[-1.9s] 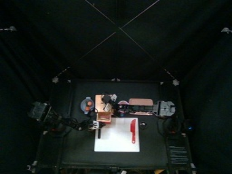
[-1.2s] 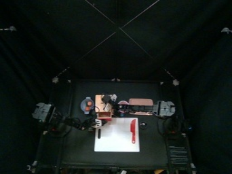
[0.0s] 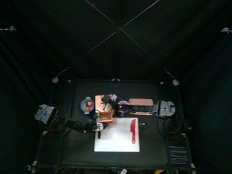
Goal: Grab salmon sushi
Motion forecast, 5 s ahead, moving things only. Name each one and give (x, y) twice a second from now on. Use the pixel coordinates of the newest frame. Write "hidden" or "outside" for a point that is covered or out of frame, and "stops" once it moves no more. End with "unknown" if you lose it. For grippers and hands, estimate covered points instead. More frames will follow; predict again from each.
wooden drawer with red front: (105, 115) (106, 116) (106, 117) (107, 120) (108, 123) stops
salmon sushi: (106, 117) (106, 117) (106, 118) (108, 123) (109, 126) stops
robot's left gripper: (105, 129) (104, 130) (105, 132) (108, 136) (107, 135) (106, 134) (98, 139) (94, 132) (96, 122) (94, 119) (94, 116)
robot's right gripper: (104, 101) (104, 101) (104, 101) (104, 100) (104, 100) (104, 100) (104, 100) (104, 103) (107, 110) (115, 115) (113, 119)

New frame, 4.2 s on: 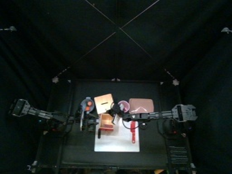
robot's left gripper: (95, 121) (94, 118) (95, 114) (95, 109) (96, 108) (96, 108) (95, 106) (93, 102) stops
robot's right gripper: (109, 113) (115, 115) (112, 122) (112, 119) (114, 116) (121, 120) (114, 120) (108, 120) (107, 122) stops

